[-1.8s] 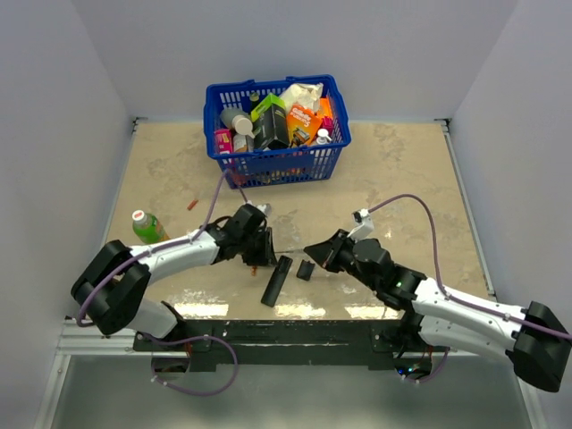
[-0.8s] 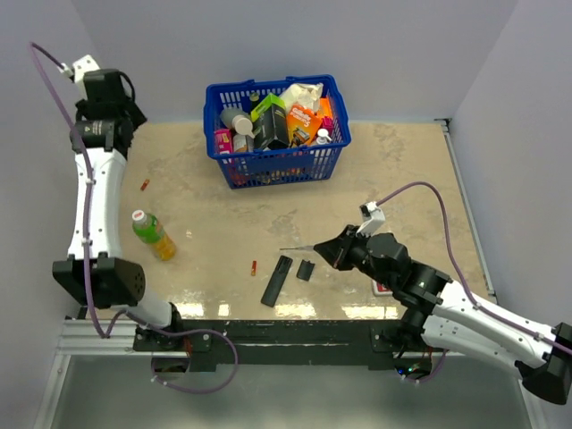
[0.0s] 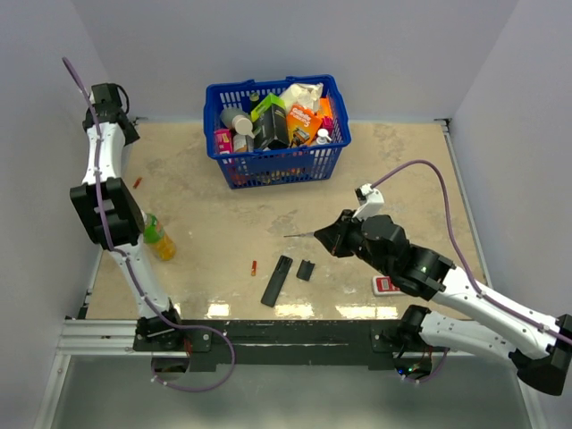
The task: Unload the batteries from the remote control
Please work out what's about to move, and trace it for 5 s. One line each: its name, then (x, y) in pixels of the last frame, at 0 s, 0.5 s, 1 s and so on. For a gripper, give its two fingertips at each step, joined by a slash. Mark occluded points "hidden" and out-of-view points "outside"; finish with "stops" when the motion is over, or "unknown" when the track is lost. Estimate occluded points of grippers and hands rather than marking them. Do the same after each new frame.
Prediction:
thin clear-handled screwdriver: (307, 234) (307, 227) (327, 228) (352, 251) hidden hidden hidden hidden hidden (357, 236) (357, 236)
robot's left gripper: (118, 147)/(129, 142) (126, 158)/(134, 154) (127, 134)/(137, 127) (206, 158)/(218, 157) (265, 225)/(275, 228) (282, 246)/(293, 252) (274, 241)/(287, 245) (277, 240)/(291, 244) (270, 235)/(295, 244) (262, 234)/(290, 249) (258, 237)/(285, 252)
robot's right gripper: (318, 232)/(320, 232) (319, 225)/(320, 225) (331, 224)/(333, 224) (357, 246)/(359, 247) (376, 254)/(378, 255) (362, 220)/(364, 221) (355, 222)/(358, 222) (346, 252)/(353, 254) (355, 238)/(370, 248) (398, 255)/(414, 276) (393, 265)/(407, 285)

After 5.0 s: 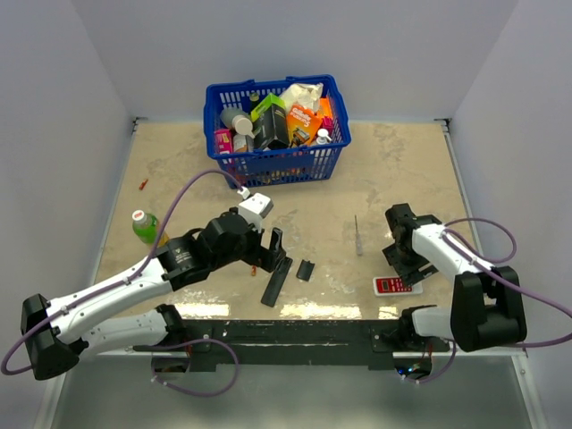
white remote with red face: (397, 284) (397, 284) (388, 262) (382, 248) (382, 248) (382, 248) (382, 248) (382, 248) (382, 248) (392, 244) (387, 225)
robot's left gripper: (258, 237)/(285, 252) (256, 238)/(283, 252) (259, 238)/(286, 251) (260, 236)/(287, 249) (259, 236)/(285, 249) (255, 236)/(281, 248) (254, 235)/(281, 246) (255, 236)/(281, 247) (254, 237)/(280, 248) (256, 236)/(282, 246) (262, 232)/(286, 241)
robot's right gripper: (393, 265)/(407, 285) (394, 269)/(405, 284) (380, 237)/(392, 249) (381, 234)/(393, 254) (379, 230)/(388, 252) (378, 226)/(385, 249) (375, 230)/(380, 254) (378, 235)/(382, 260) (377, 238)/(381, 260) (388, 239)/(391, 256) (380, 213)/(391, 228)

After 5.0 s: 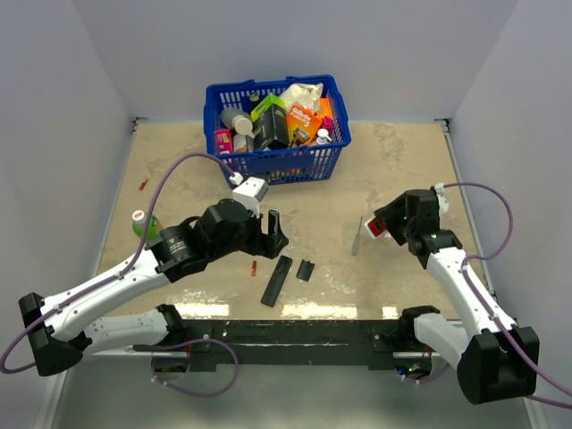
white remote with red face: (386, 223) (352, 212) (335, 227) (334, 236) (333, 236) (330, 226) (319, 222) (309, 221) (307, 228) (307, 238) (307, 252)
white battery cover: hidden hidden hidden (329, 213) (331, 210) (330, 199) (320, 198) (309, 199) (305, 207) (304, 218) (303, 232)
robot's left gripper: (262, 232)/(287, 240) (280, 227)/(305, 236) (309, 218)/(332, 231) (327, 213)/(341, 232) (335, 222)/(339, 235) (331, 212)/(338, 223) (317, 209)/(331, 215) (303, 211)/(320, 213) (299, 215)/(316, 215) (270, 204)/(289, 207) (284, 221)/(294, 238)
robot's right gripper: (377, 213)/(389, 226) (344, 213)/(354, 216) (333, 232)/(335, 226) (333, 247)/(330, 235) (333, 247)/(328, 233) (327, 233)/(327, 220) (323, 226)/(328, 217) (307, 229)/(316, 224) (305, 231)/(308, 230) (307, 247)/(310, 246) (308, 262)/(310, 260)

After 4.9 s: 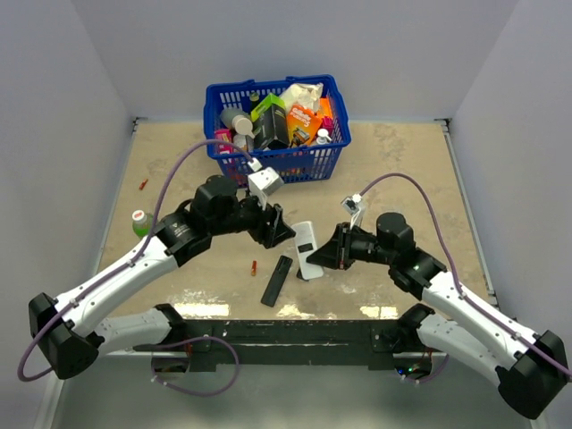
white remote with red face: (307, 250) (307, 260) (308, 268) (310, 273) (310, 273) (311, 272) (311, 272) (316, 265) (325, 255) (330, 258) (336, 270)
white battery cover: (303, 230) (301, 241) (301, 248) (302, 254) (303, 254) (303, 253) (304, 253) (305, 242) (305, 250) (311, 253) (315, 256)
robot's left gripper: (282, 217)/(295, 232) (290, 231)/(296, 251) (295, 243)/(297, 258) (298, 247)/(298, 262) (299, 247)/(299, 263) (301, 253)/(301, 259) (301, 250)/(301, 255) (300, 242)/(300, 245) (295, 235)/(300, 243) (280, 200)/(301, 221) (265, 203)/(290, 217)
robot's right gripper: (308, 258)/(310, 257) (308, 269)/(310, 268) (309, 280)/(311, 279) (310, 282)/(312, 281) (310, 282)/(312, 281) (311, 283)/(313, 282) (313, 280)/(315, 279) (316, 270)/(319, 270) (323, 260)/(327, 261) (327, 260)/(331, 260) (335, 274)/(338, 275)

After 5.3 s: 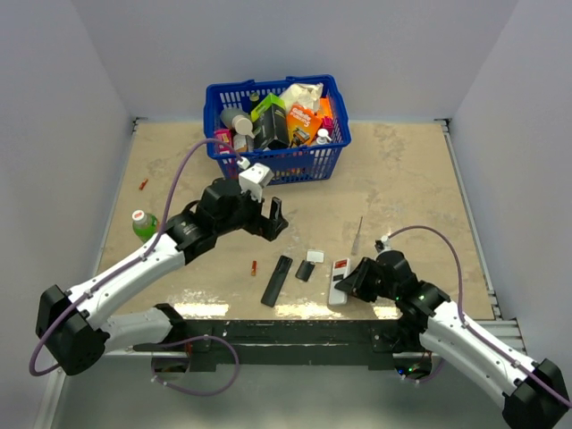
white remote with red face: (339, 282) (341, 283) (341, 285) (336, 277) (332, 270) stops
thin clear-handled screwdriver: (357, 236) (357, 236) (357, 236) (357, 236) (357, 236) (357, 236) (356, 232) (349, 225) (320, 240) (312, 233) (309, 216)
robot's left gripper: (262, 209)/(286, 222) (254, 212)/(279, 226) (253, 214)/(278, 228) (253, 215)/(279, 228) (253, 215)/(278, 229) (251, 216)/(275, 227) (256, 218)/(278, 228) (267, 215)/(285, 221) (296, 214)/(311, 221) (315, 224)/(322, 228) (319, 224)/(319, 224)
robot's right gripper: (337, 286)/(340, 288) (344, 283)/(354, 290) (344, 282)/(357, 290) (330, 279)/(341, 286) (331, 242)/(344, 248) (353, 231)/(366, 234) (357, 242)/(361, 243) (339, 227)/(339, 227) (314, 245)/(315, 244) (314, 244)/(314, 244) (323, 235)/(328, 230)

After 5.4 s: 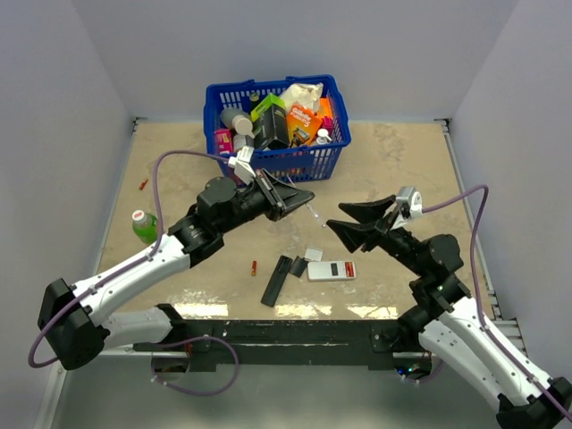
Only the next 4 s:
thin clear-handled screwdriver: (307, 202) (306, 197) (305, 192) (305, 189) (319, 184) (343, 205) (356, 239) (357, 246) (357, 248)
robot's left gripper: (312, 194)/(312, 194) (308, 181)/(308, 181) (310, 183)/(310, 182) (312, 185)/(312, 185) (308, 198)/(311, 182) (271, 210)/(286, 200) (282, 250)/(295, 250) (304, 271)/(314, 272) (308, 279)/(316, 280)
robot's right gripper: (328, 220)/(338, 204) (317, 215)/(329, 197) (319, 202)/(329, 190) (314, 201)/(320, 194) (322, 191)/(325, 189) (342, 194)/(346, 194) (354, 240)/(357, 240) (353, 252)/(356, 251) (351, 252)/(354, 251)

